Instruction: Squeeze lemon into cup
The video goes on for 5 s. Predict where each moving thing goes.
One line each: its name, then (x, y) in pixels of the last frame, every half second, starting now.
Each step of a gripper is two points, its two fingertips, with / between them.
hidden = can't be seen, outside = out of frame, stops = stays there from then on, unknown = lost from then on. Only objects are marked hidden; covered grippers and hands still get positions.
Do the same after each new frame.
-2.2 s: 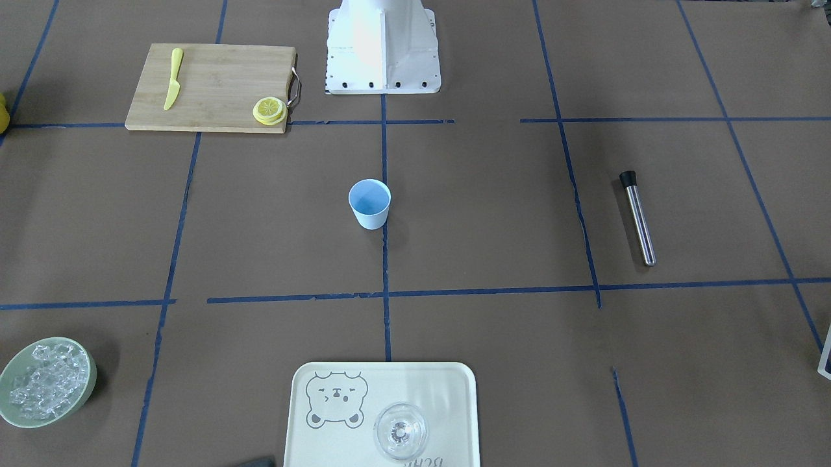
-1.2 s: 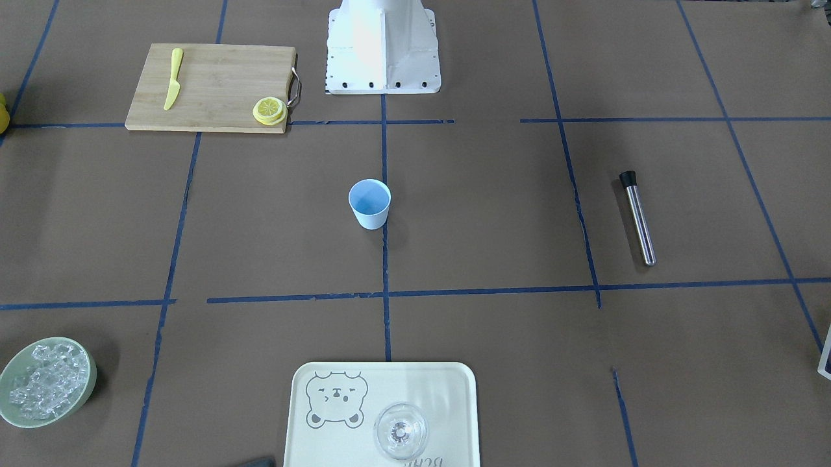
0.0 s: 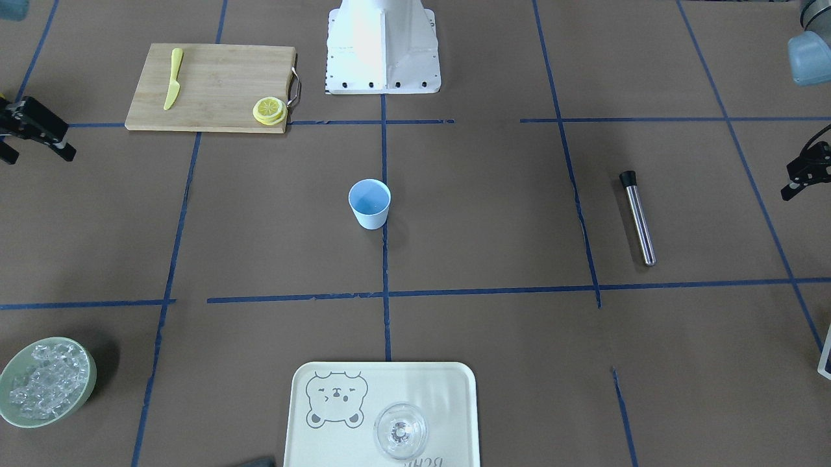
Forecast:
robot's left gripper: outside/(786, 197) (830, 213)/(777, 200) (825, 217)/(771, 204) (816, 218)/(763, 205) stops
robot's right gripper: (66, 157)/(13, 161) (174, 125)/(125, 129) (254, 107)/(209, 112) (280, 105)/(238, 110) (288, 106)/(247, 111) (289, 108)/(249, 112) (289, 108)/(250, 112) (284, 110)/(258, 113) (284, 109)/(259, 112) (277, 108)/(263, 110) (275, 106)/(260, 108)

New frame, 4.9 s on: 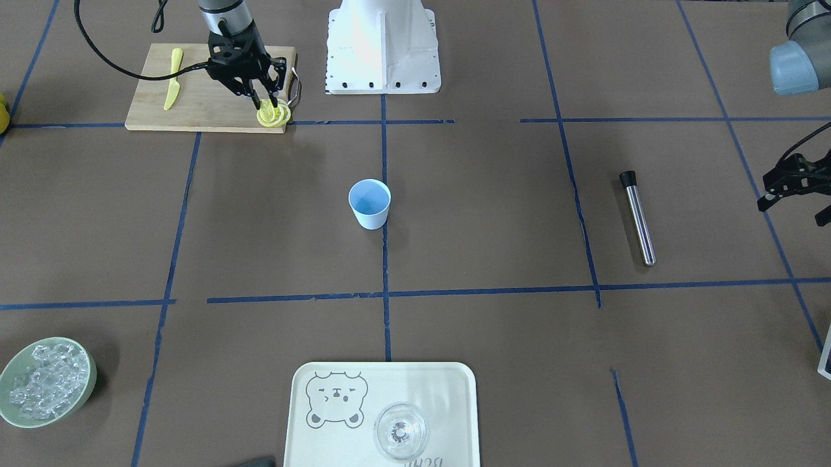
yellow lemon slice: (267, 110) (269, 114) (270, 117) (298, 138) (336, 163) (370, 187) (371, 197) (371, 208) stops
robot's left gripper: (815, 222)/(762, 208) (815, 222)/(761, 208) (815, 221)/(761, 207) (815, 223)/(761, 209) (815, 225)/(761, 211) (815, 226)/(761, 211) (815, 226)/(761, 212) (815, 226)/(760, 211) (811, 230)/(757, 216) (734, 235)/(686, 226) (698, 229)/(653, 223)
robot's right gripper: (275, 106)/(261, 108) (275, 106)/(258, 108) (280, 111)/(263, 113) (307, 132)/(289, 133) (346, 163)/(327, 163) (381, 183)/(362, 183) (379, 192)/(359, 192) (383, 192)/(349, 191) (385, 194)/(336, 192) (303, 219)/(250, 220) (161, 241)/(99, 249)

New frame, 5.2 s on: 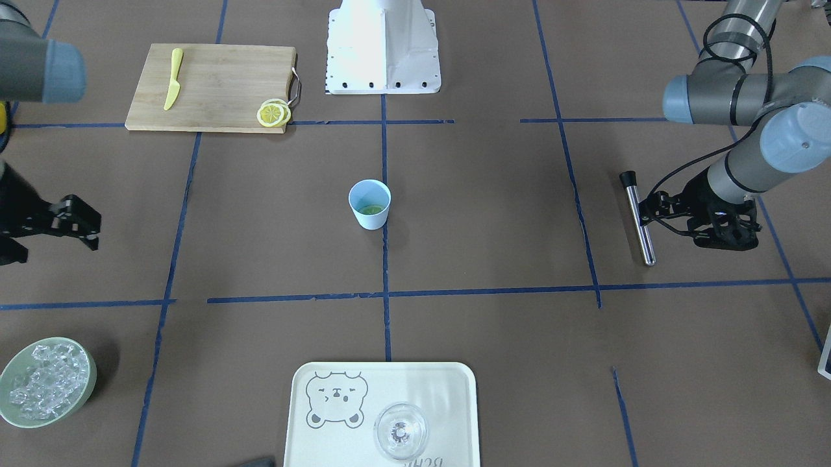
steel muddler with black tip: (638, 218) (638, 218) (638, 218) (638, 218) (639, 217) (640, 217) (644, 227) (649, 240) (654, 253) (584, 236) (516, 217)
robot's left gripper: (686, 227)/(642, 222) (668, 225)/(626, 221) (662, 227)/(620, 225) (660, 228)/(619, 227) (658, 229)/(622, 228) (647, 229)/(632, 229) (652, 231)/(639, 230) (680, 243)/(664, 243) (667, 262)/(649, 262) (590, 249)/(570, 247) (525, 229)/(504, 225)
robot's right gripper: (96, 245)/(31, 257) outside outside outside outside outside outside outside outside outside outside

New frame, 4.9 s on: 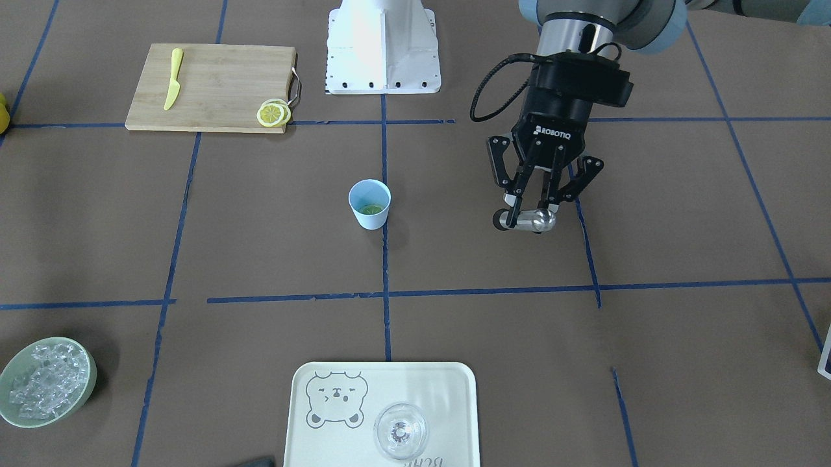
steel muddler with black tip: (525, 221) (482, 205) (440, 190) (410, 175) (394, 168) (385, 170) (377, 172) (372, 174) (369, 176) (368, 180) (369, 184)
robot's left gripper: (536, 234)/(515, 229) (479, 205)/(459, 200) (445, 197)/(426, 191) (415, 186)/(397, 180) (404, 177)/(386, 172) (389, 178)/(371, 174) (382, 181)/(365, 176) (373, 174)/(356, 169) (371, 178)/(355, 173) (373, 186)/(357, 181) (375, 192)/(360, 187)

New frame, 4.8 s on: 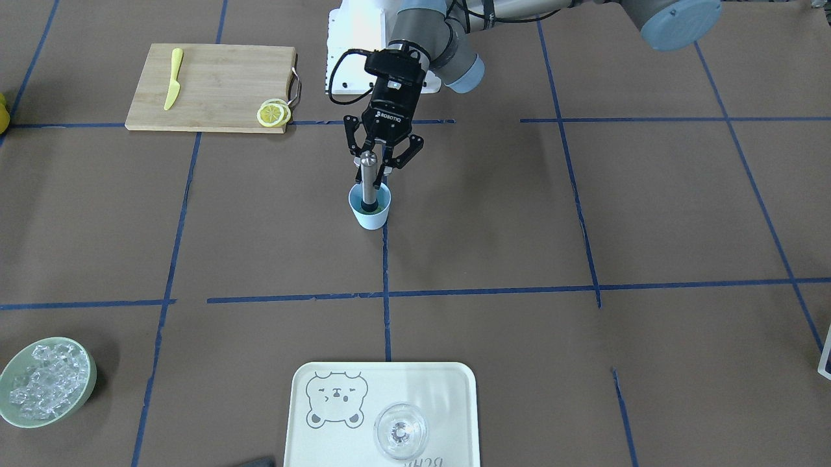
steel muddler with black tip: (369, 183) (369, 185) (370, 188) (360, 170) (361, 151) (397, 135) (433, 119) (493, 106) (549, 102) (591, 127) (633, 152)
robot's left gripper: (374, 189)/(358, 184) (376, 194)/(361, 189) (375, 193)/(360, 189) (362, 180)/(347, 174) (354, 153)/(338, 147) (361, 124)/(344, 117) (434, 126)/(418, 118) (512, 115)/(496, 107) (551, 110)/(536, 101) (595, 128)/(580, 120) (639, 163)/(624, 159)

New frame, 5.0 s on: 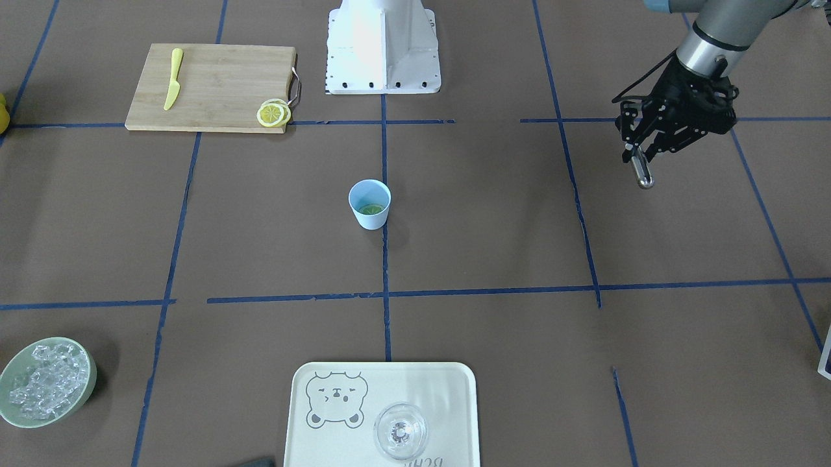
steel muddler with black tip: (636, 154) (638, 174) (640, 194) (639, 206) (633, 207) (628, 208) stops
robot's left gripper: (641, 165)/(626, 162) (661, 183)/(647, 183) (653, 204)/(639, 204) (646, 219)/(633, 220) (639, 219)/(625, 220) (634, 219)/(621, 220) (649, 218)/(612, 220) (659, 218)/(614, 220) (704, 225)/(655, 225) (803, 232)/(747, 228) outside/(824, 204)

